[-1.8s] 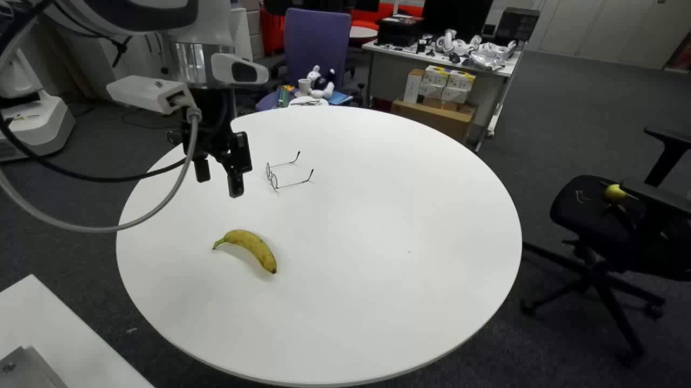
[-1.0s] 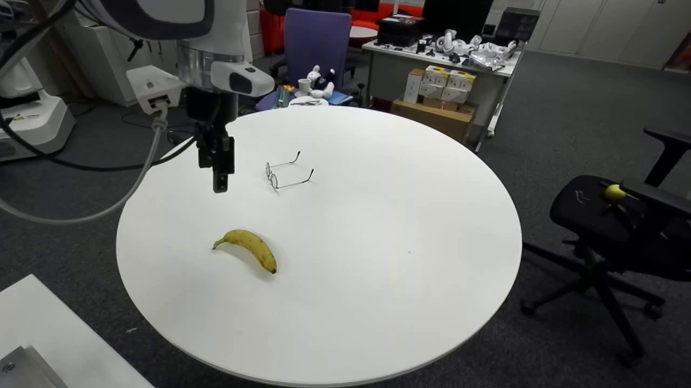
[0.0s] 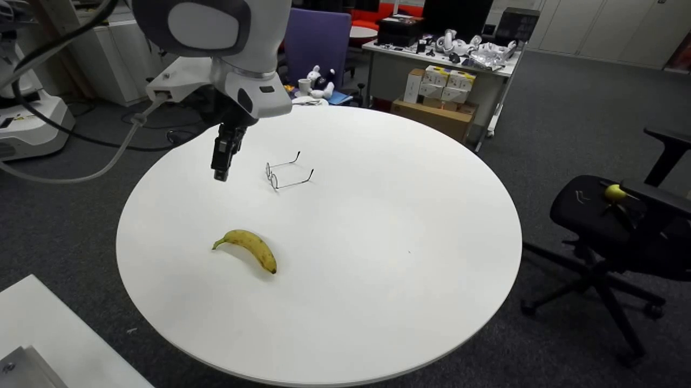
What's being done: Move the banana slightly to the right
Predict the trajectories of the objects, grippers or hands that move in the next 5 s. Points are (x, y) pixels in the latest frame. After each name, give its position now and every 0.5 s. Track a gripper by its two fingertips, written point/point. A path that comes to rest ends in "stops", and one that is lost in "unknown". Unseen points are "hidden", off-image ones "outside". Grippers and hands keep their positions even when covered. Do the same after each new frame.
gripper: (223, 180)/(235, 152) (243, 185)/(259, 158) (246, 217)/(268, 194) (239, 234)/(262, 213) (244, 243)/(266, 222) (248, 243)/(267, 222) (245, 248)/(264, 227) (240, 259)/(259, 238) (239, 261)/(258, 240) (246, 256)/(258, 243) (247, 255)/(257, 243)

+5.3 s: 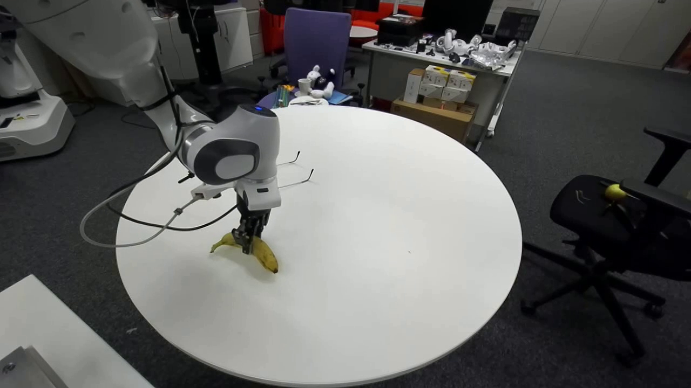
yellow banana: (252, 246) (259, 221) (267, 186) (292, 185) (318, 184) (339, 186) (343, 200) (343, 209) (342, 214) stops
gripper: (248, 253)/(257, 242) (254, 229)/(264, 217) (262, 192)/(275, 182) (290, 164)/(305, 156) (318, 178)/(334, 172) (331, 184)/(347, 180) (336, 200)/(351, 196) (336, 208)/(351, 204) (335, 215)/(349, 211) (331, 212)/(355, 204) (329, 186)/(354, 169)

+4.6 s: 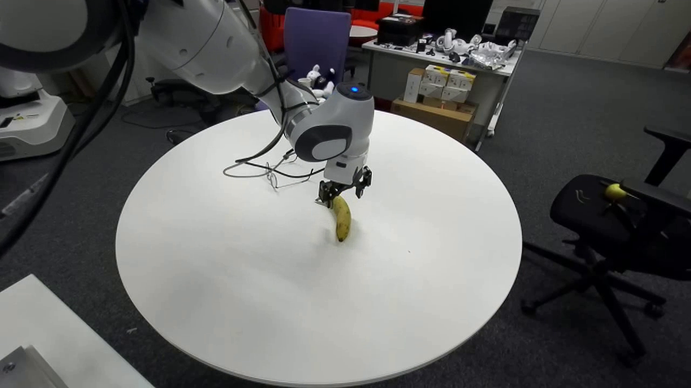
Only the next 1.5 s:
gripper: (331, 208)/(357, 198) (326, 180)/(350, 162) (283, 169)/(300, 146) (255, 190)/(262, 165)

